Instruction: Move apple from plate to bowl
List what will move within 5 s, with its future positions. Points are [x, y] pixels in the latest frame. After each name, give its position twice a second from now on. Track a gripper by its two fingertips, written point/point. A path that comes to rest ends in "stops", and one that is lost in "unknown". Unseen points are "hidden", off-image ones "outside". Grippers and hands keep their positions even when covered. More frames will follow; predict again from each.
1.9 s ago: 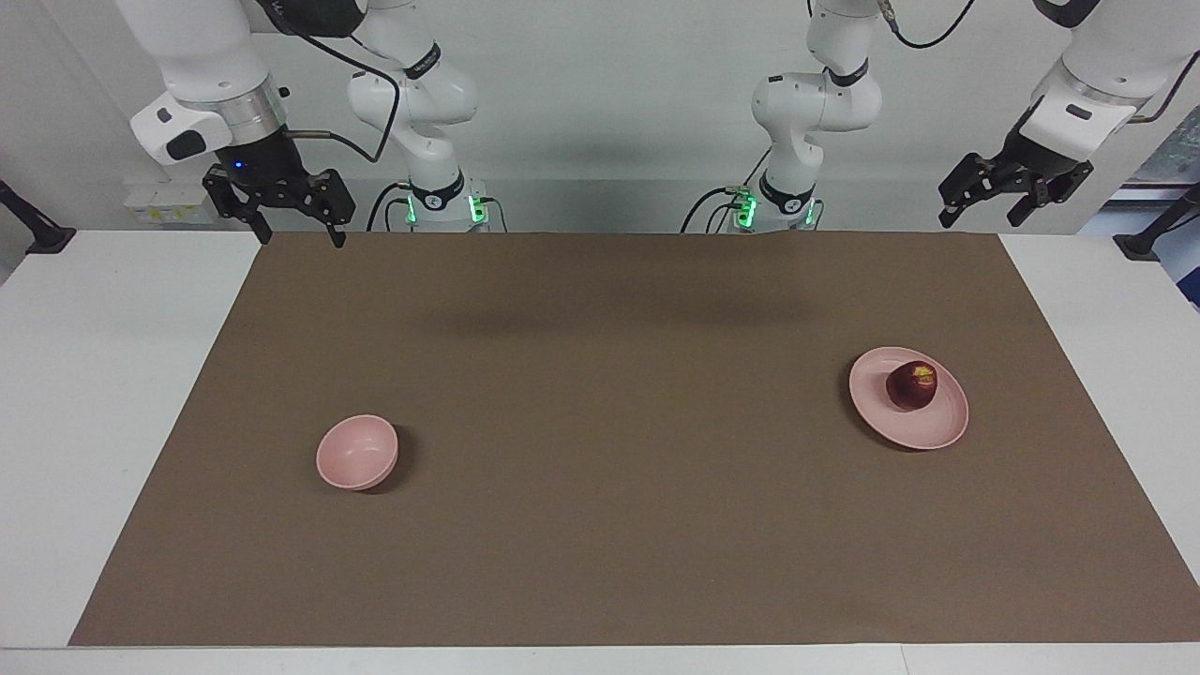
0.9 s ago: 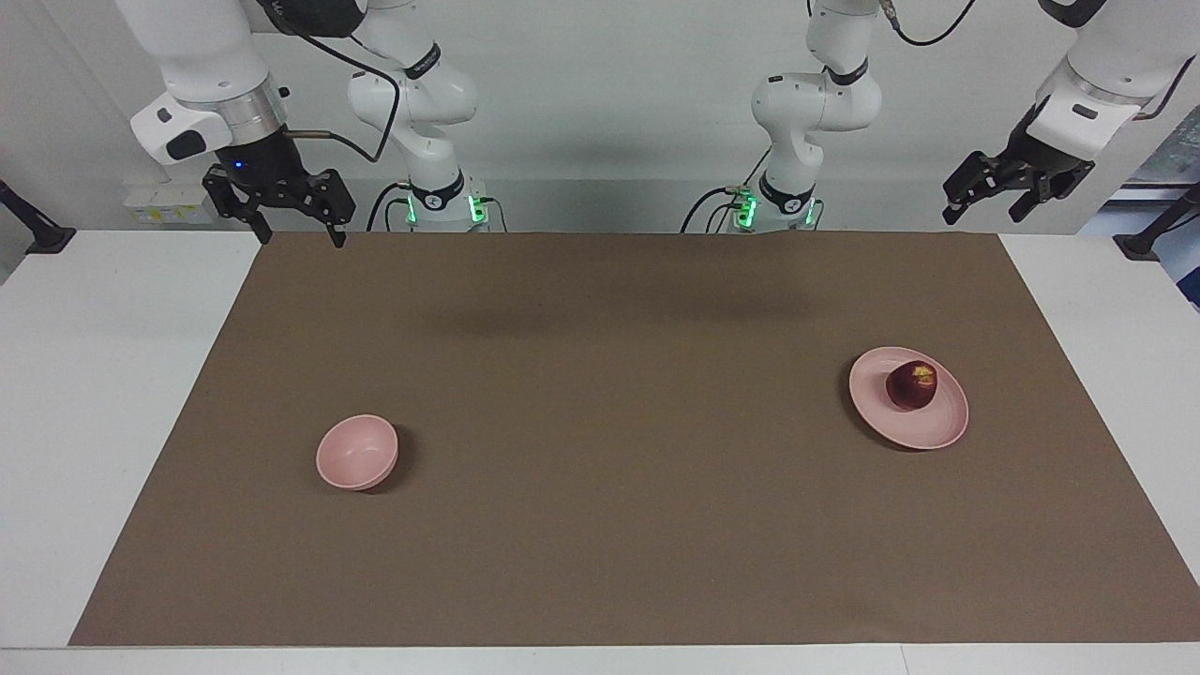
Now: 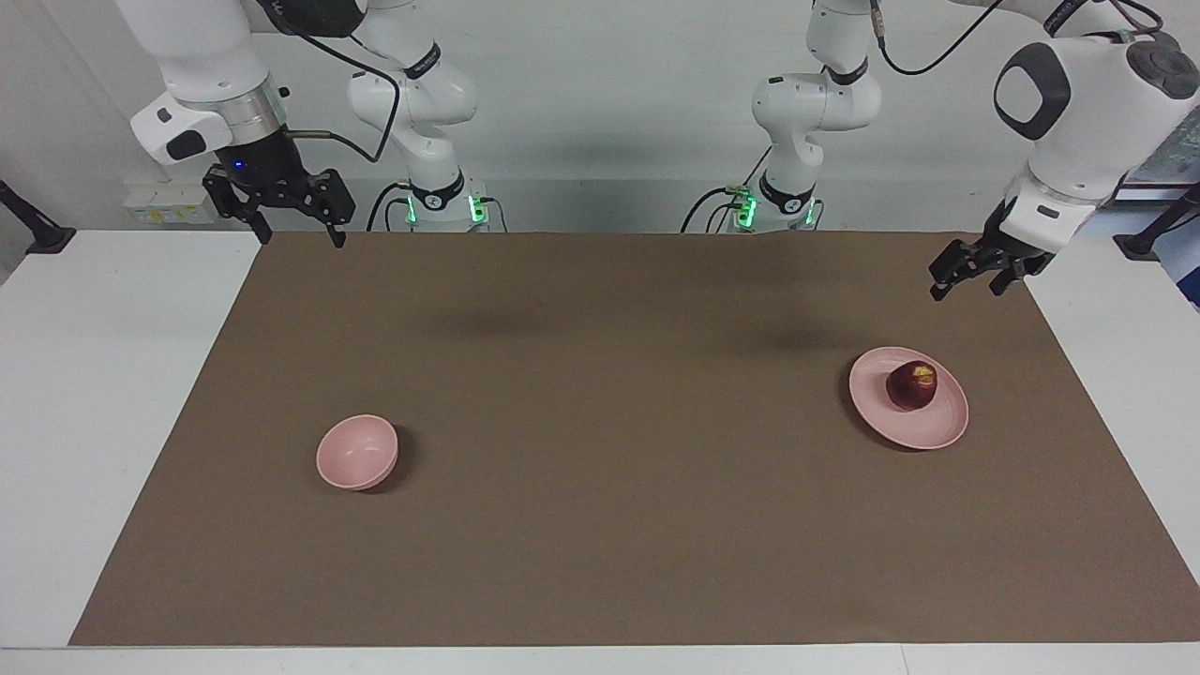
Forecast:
red apple: [911, 384] [911, 384] [911, 384] [911, 384] [913, 386] [930, 386] [949, 388] [954, 402] [944, 412] [891, 404] [788, 374]
robot's left gripper: [938, 297]/[994, 292] [924, 335]/[976, 328] [906, 378]/[955, 371] [893, 386]/[941, 379] [892, 390]/[931, 385] [905, 389]/[946, 384] [922, 392]/[965, 385] [931, 408]/[967, 395] [924, 419]/[951, 406] [868, 409]/[900, 399] [765, 378]/[792, 367]
robot's right gripper: [269, 237]/[338, 241] [269, 237]/[338, 241] [269, 237]/[338, 241] [269, 237]/[338, 241] [269, 237]/[338, 241] [269, 237]/[337, 241] [269, 237]/[337, 241] [268, 237]/[336, 241] [268, 237]/[337, 241] [287, 240]/[353, 240] [340, 268]/[400, 258]

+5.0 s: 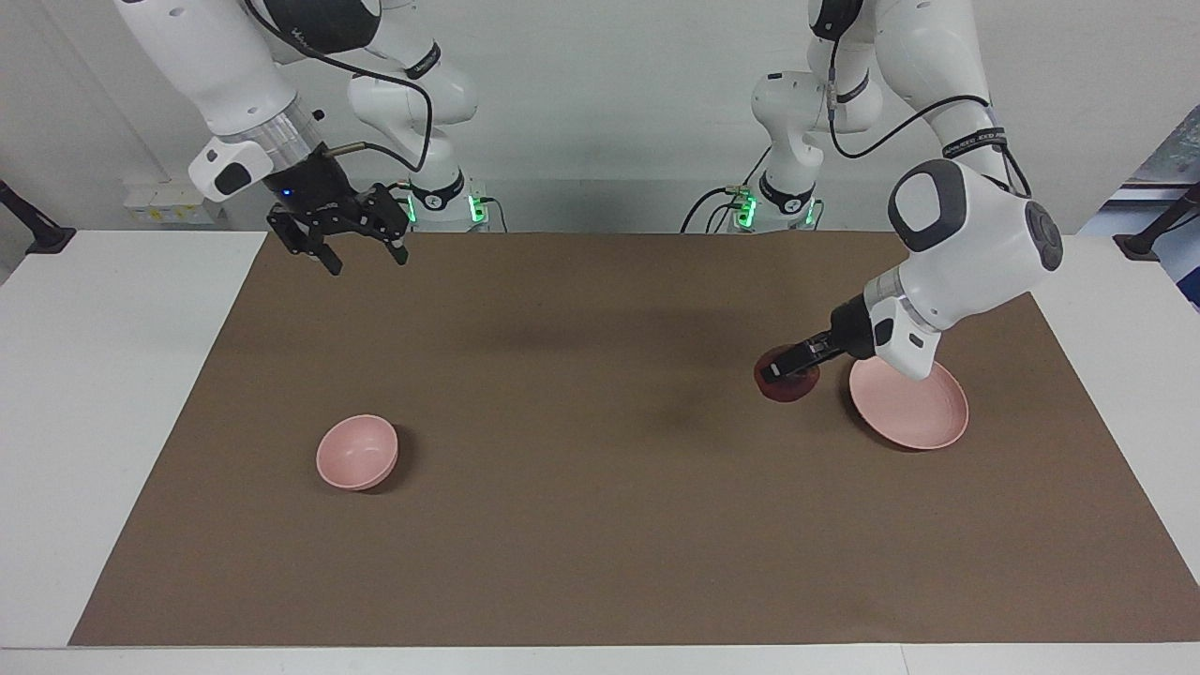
red apple: [786, 373] [704, 325] [652, 281] [595, 249] [565, 230] [542, 217] [544, 215] [545, 211] [548, 206] [555, 199] [557, 204]
robot's left gripper: [763, 377]/[791, 366] [686, 330]/[710, 317] [636, 292]/[656, 265] [577, 266]/[596, 230] [543, 248]/[561, 210] [523, 231]/[544, 195] [526, 230]/[545, 195] [527, 227]/[546, 193] [528, 222]/[548, 188] [528, 219]/[552, 179] [560, 255]/[582, 216]
robot's right gripper: [341, 268]/[401, 259] [418, 275]/[468, 253] [469, 280]/[506, 245] [509, 249]/[536, 206] [514, 246]/[535, 201] [531, 251]/[548, 207] [544, 254]/[560, 213] [546, 250]/[562, 212] [552, 244]/[564, 214] [561, 235]/[573, 210] [564, 234]/[578, 210]

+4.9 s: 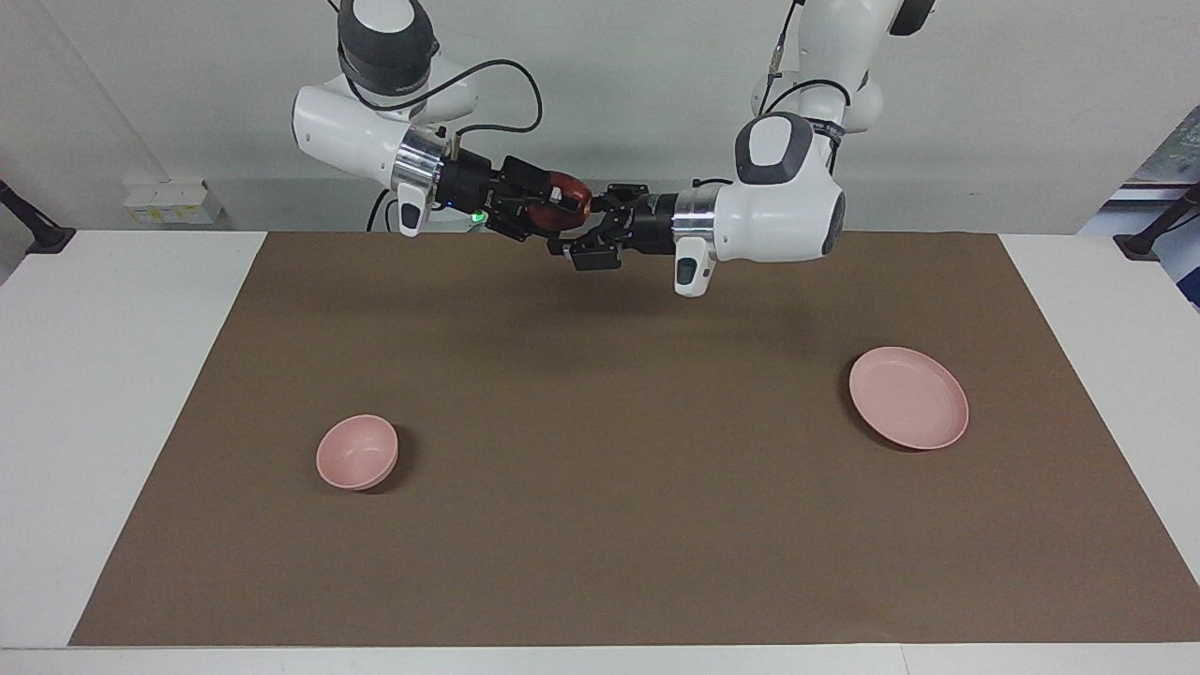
red apple: [559, 202] [547, 211] [499, 254] [439, 306] [392, 357] [350, 402] [338, 423] [343, 440] stops
robot's left gripper: [551, 247]/[574, 208] [597, 292]/[622, 257] [679, 338]/[706, 312] [769, 372]/[801, 346] [834, 385]/[881, 375] [878, 369]/[930, 365] [883, 359]/[935, 356] [894, 353]/[949, 351] [935, 314]/[996, 315] [936, 251]/[999, 252] [933, 231]/[996, 233]
robot's right gripper: [563, 234]/[577, 210] [555, 240]/[570, 216] [502, 281]/[522, 263] [429, 335]/[455, 323] [370, 389]/[402, 387] [327, 420]/[366, 423] [313, 438]/[359, 441] [319, 452]/[364, 454] [315, 457]/[361, 461] stops

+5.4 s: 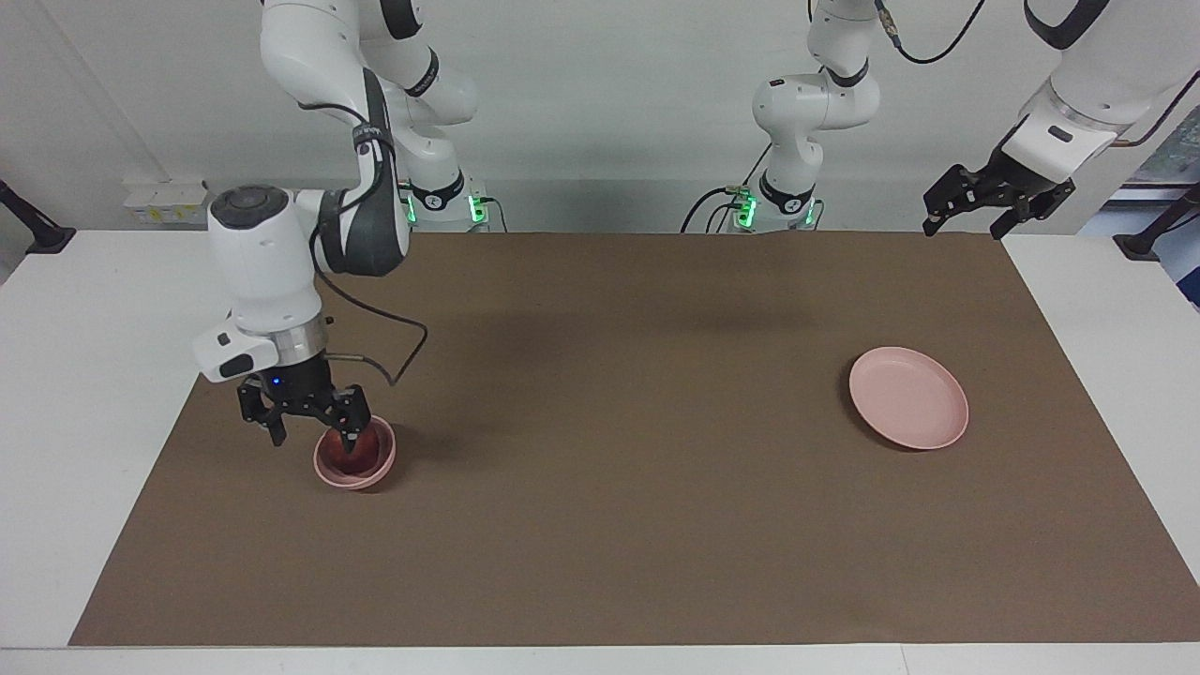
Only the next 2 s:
robot's right gripper: [283, 442]/[348, 449] [260, 324]/[328, 333] [256, 232]/[323, 243] [255, 225]/[323, 233] [259, 227]/[328, 234]

